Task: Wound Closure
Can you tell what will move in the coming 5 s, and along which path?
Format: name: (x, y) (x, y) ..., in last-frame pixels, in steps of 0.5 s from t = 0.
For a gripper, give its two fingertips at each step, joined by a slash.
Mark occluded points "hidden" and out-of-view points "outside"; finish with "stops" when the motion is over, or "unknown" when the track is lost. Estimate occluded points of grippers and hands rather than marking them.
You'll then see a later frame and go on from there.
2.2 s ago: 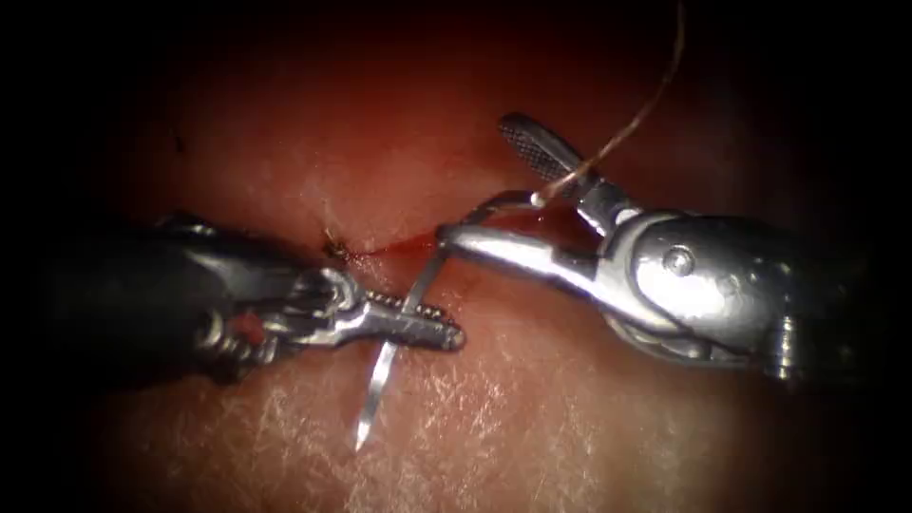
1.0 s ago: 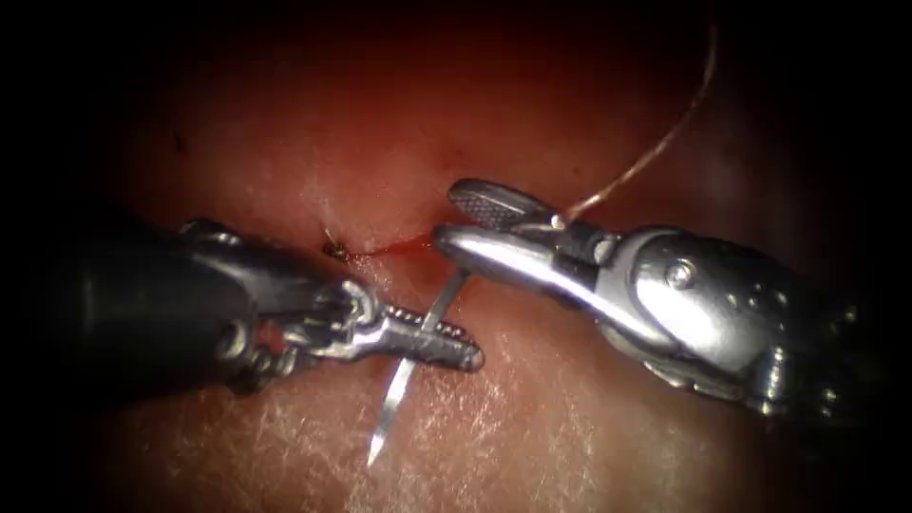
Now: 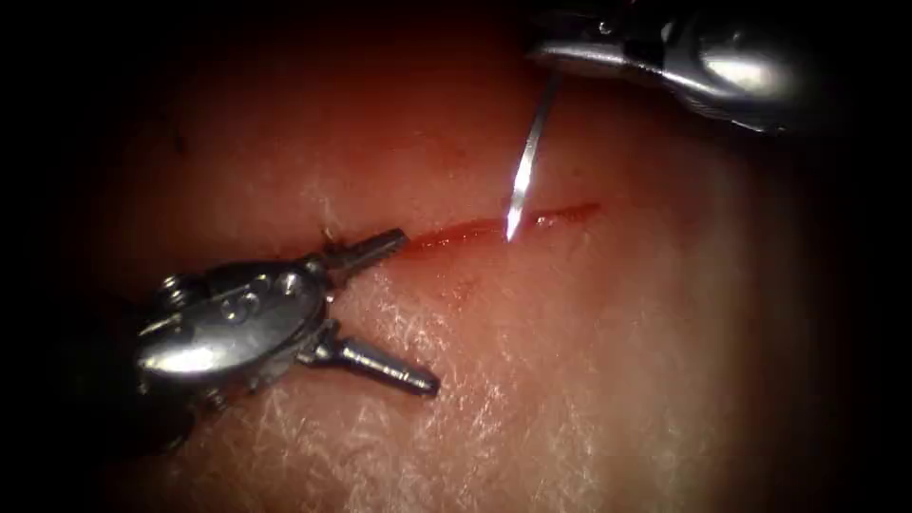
curved suture needle: (540, 125) (492, 125) (444, 125) (431, 130) (420, 138) (419, 143) (417, 147) (415, 171) (416, 207) (414, 229) (412, 249)
suture thread: hidden hidden (516, 60) (518, 68) (510, 82) (509, 89) (508, 92) (503, 101) (499, 114) (479, 136) (455, 146)
left gripper: (403, 237)/(436, 386) (426, 264)/(454, 391) (449, 291)/(471, 395) (455, 299)/(475, 395) (457, 306)/(475, 394) (459, 308)/(475, 392) (459, 309)/(474, 388) (461, 309)/(474, 373) (466, 308)/(475, 352) (450, 319)/(457, 354) (439, 331)/(444, 360)
right gripper: (536, 24)/(532, 54) (476, 35)/(471, 68) (417, 45)/(410, 83) (396, 54)/(392, 93) (384, 62)/(380, 101) (379, 69)/(378, 106) (375, 76)/(373, 113) (372, 105)/(372, 142) (372, 150)/(375, 185) (369, 173)/(373, 205) (369, 191)/(373, 222)

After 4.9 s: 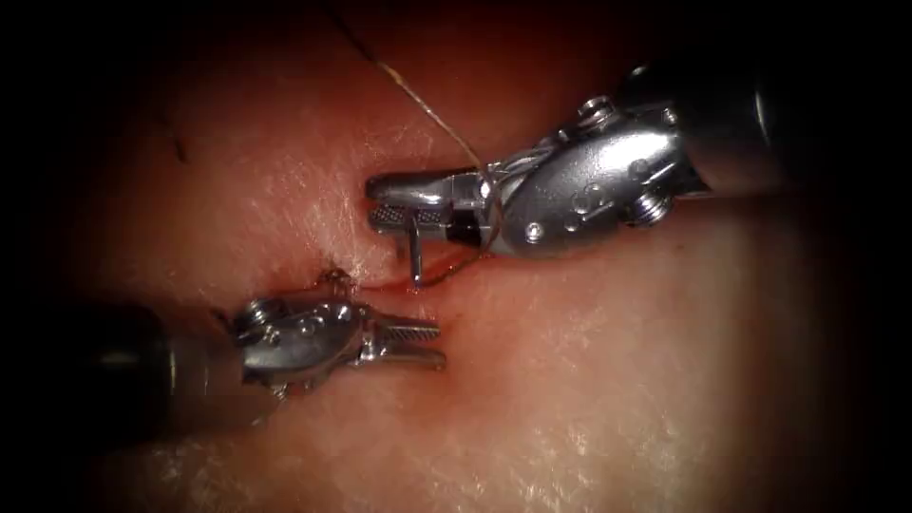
curved suture needle: (410, 245) (418, 264) (425, 274) (421, 279) (418, 283) (418, 280) (419, 278) (412, 281) (410, 286) (396, 292) (398, 282)
suture thread: (456, 145) (450, 151) (456, 160) (453, 171) (440, 180) (446, 174) (451, 169) (435, 171) (425, 178) (392, 201) (398, 180)
right gripper: (366, 187)/(370, 218) (378, 208)/(382, 238) (378, 215)/(378, 259) (378, 221)/(377, 268) (377, 226)/(377, 273) (379, 223)/(378, 270) (381, 219)/(380, 268) (376, 225)/(375, 274) (372, 231)/(372, 281) (361, 239)/(359, 291) (364, 230)/(362, 281)

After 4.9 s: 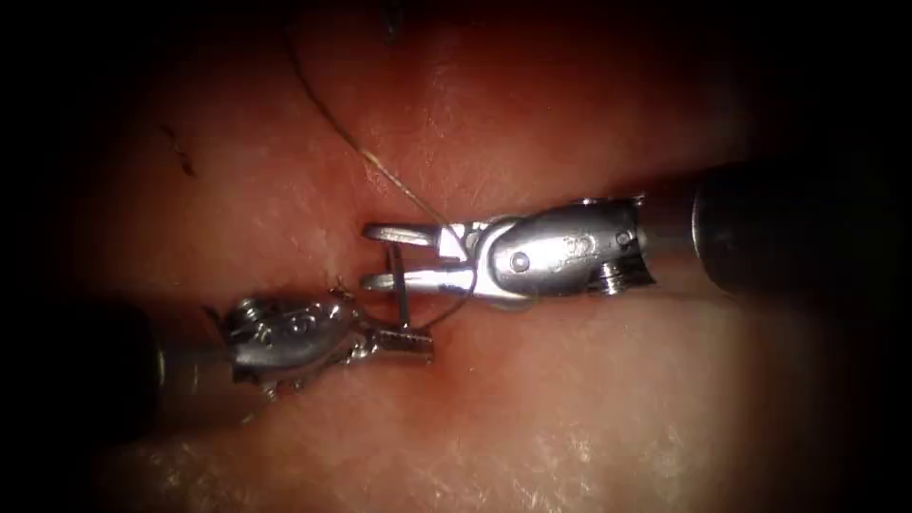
curved suture needle: (398, 284) (400, 278) (400, 278) (396, 281) (396, 284) (395, 287) (351, 293) (336, 282) (342, 280) stops
suture thread: (396, 182) (403, 168) (403, 162) (398, 167) (391, 172) (387, 173) (272, 203) (235, 208) (216, 244) (210, 254) (209, 254)
right gripper: (363, 231)/(362, 282) (366, 225)/(363, 276) (366, 225)/(363, 276) (365, 228)/(362, 281) (365, 231)/(361, 284) (365, 234)/(361, 287) (384, 248)/(386, 281) (393, 239)/(394, 267) (390, 216)/(386, 301) (393, 199)/(384, 296) (351, 209)/(351, 296)

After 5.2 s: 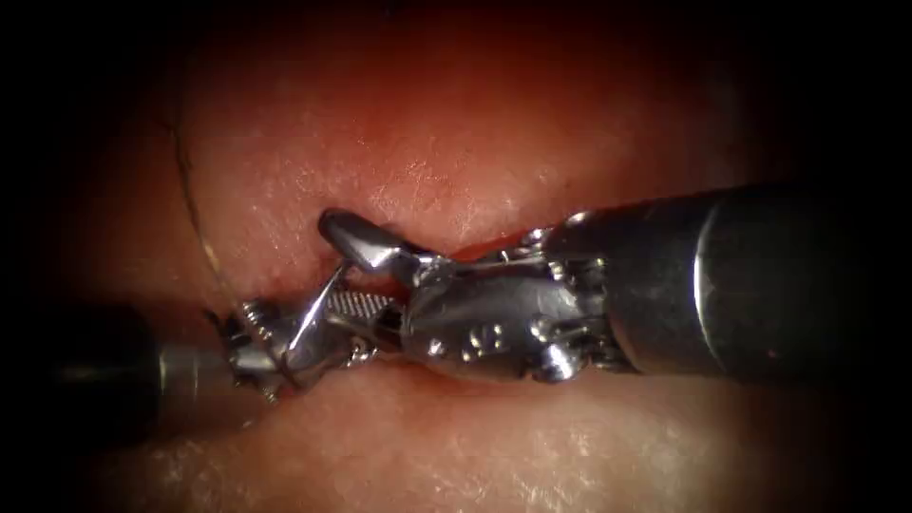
curved suture needle: (343, 275) (341, 275) (363, 255) (391, 230) (412, 209) (407, 208) (401, 207) (398, 209) (398, 214) (398, 236) (403, 277)
suture thread: (208, 254) (207, 251) (304, 209) (425, 156) (516, 111) (490, 99) (464, 86) (440, 77) (417, 73) (429, 76) (417, 87)
right gripper: (322, 219)/(328, 301) (305, 223)/(318, 297) (330, 197)/(338, 258) (364, 164)/(366, 211) (389, 136)/(386, 171) (377, 132)/(375, 166) (365, 128)/(365, 161) (357, 128)/(358, 159) (357, 133)/(356, 162) (363, 153)/(360, 180) (366, 210)/(363, 234)

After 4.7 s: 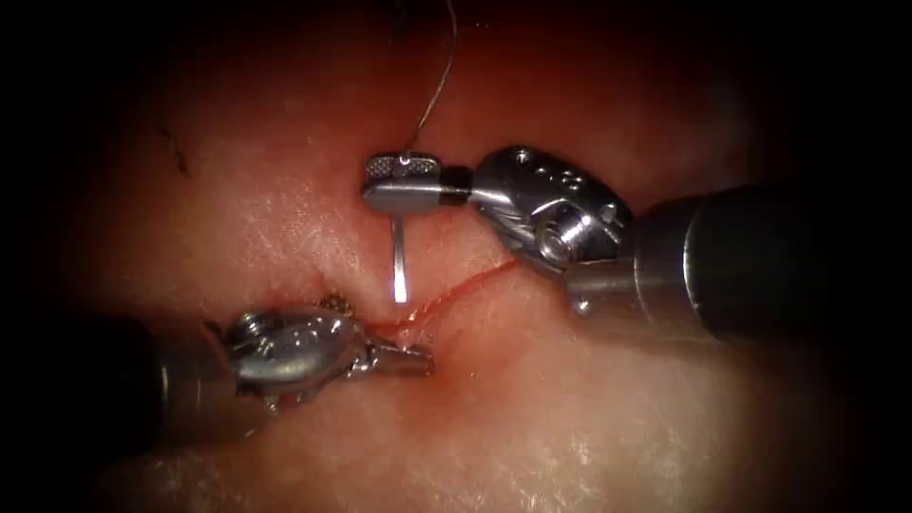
curved suture needle: (399, 249) (406, 295) (410, 306) (412, 301) (413, 296) (415, 291) (416, 291) (411, 328) (406, 365) (417, 436) (406, 180)
suture thread: (443, 78) (399, 93) (405, 114) (409, 114) (413, 114) (418, 114) (419, 117) (384, 120) (349, 123) (342, 161) (375, 133)
left gripper: (432, 355)/(432, 372) (430, 348)/(430, 363) (426, 345)/(425, 362) (430, 328)/(421, 366) (434, 312)/(418, 371) (437, 295)/(415, 375) (459, 294)/(439, 352) (462, 347)/(448, 396) (465, 401)/(458, 441) (484, 481)/(475, 498) (468, 197)/(467, 239)
right gripper: (368, 165)/(363, 192) (365, 239)/(363, 262) (368, 245)/(382, 284) (411, 237)/(427, 281) (454, 229)/(472, 279) (497, 221)/(517, 276) (496, 225)/(516, 284) (498, 225)/(517, 284) (499, 225)/(518, 285) (502, 227)/(522, 288) (524, 223)/(540, 281)

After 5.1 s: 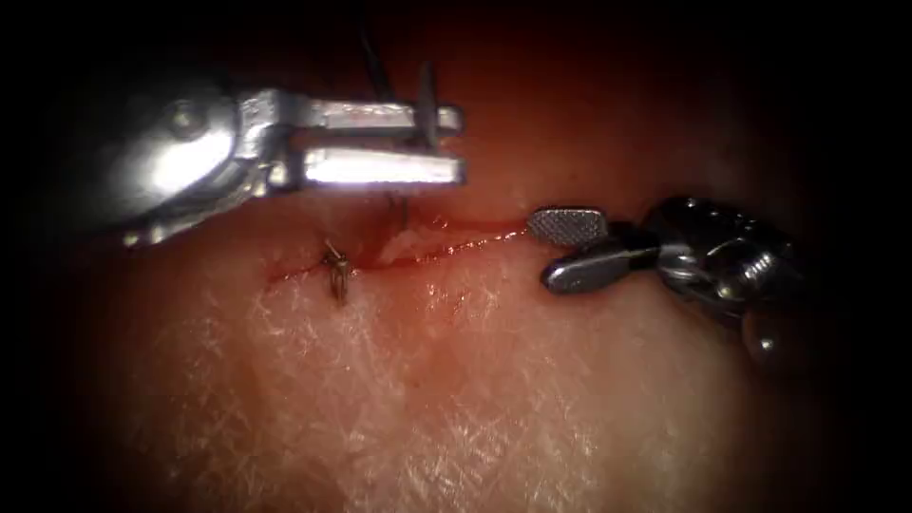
curved suture needle: (402, 110) (456, 292) (457, 292) (460, 311) (465, 322) (467, 331) (475, 333) (481, 286) (469, 242) (462, 221) (452, 211)
suture thread: (382, 121) (420, 182) (425, 185) (416, 182) (413, 181) (413, 185) (413, 185) (405, 182) (390, 184) (388, 188) (386, 193)
left gripper: (462, 120)/(463, 171) (514, 370)/(507, 410) (520, 373)/(512, 410) (524, 393)/(514, 428) (527, 405)/(516, 440) (532, 413)/(520, 449) (540, 419)/(527, 455) (419, 326)/(413, 349) (400, 253)/(398, 270) (422, 244)/(425, 260) (419, 256)/(422, 271)
right gripper: (529, 222)/(544, 279) (517, 200)/(530, 225) (513, 241)/(529, 272) (480, 248)/(500, 286) (426, 254)/(443, 292) (402, 275)/(418, 313) (402, 279)/(408, 299) (418, 197)/(422, 225) (414, 133)/(416, 165) (414, 107)/(413, 139) (406, 98)/(404, 131)

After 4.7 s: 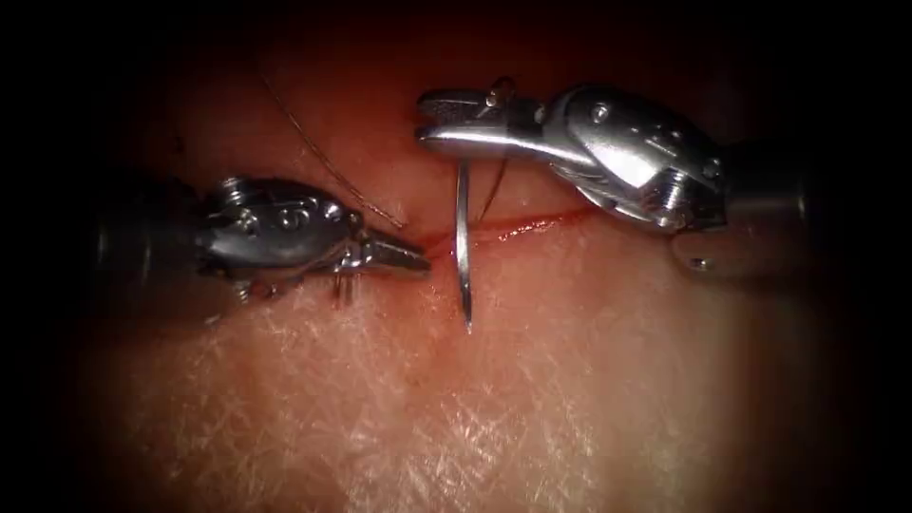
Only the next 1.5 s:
curved suture needle: (463, 218) (444, 206) (425, 195) (410, 185)
suture thread: (392, 190) (382, 196) (371, 202) (363, 207)
left gripper: (425, 254)/(429, 269) (415, 258)/(417, 272) (406, 262)/(404, 274) (399, 265)/(395, 276)
right gripper: (418, 103)/(416, 135) (399, 95)/(396, 128) (380, 87)/(376, 120) (365, 81)/(361, 114)

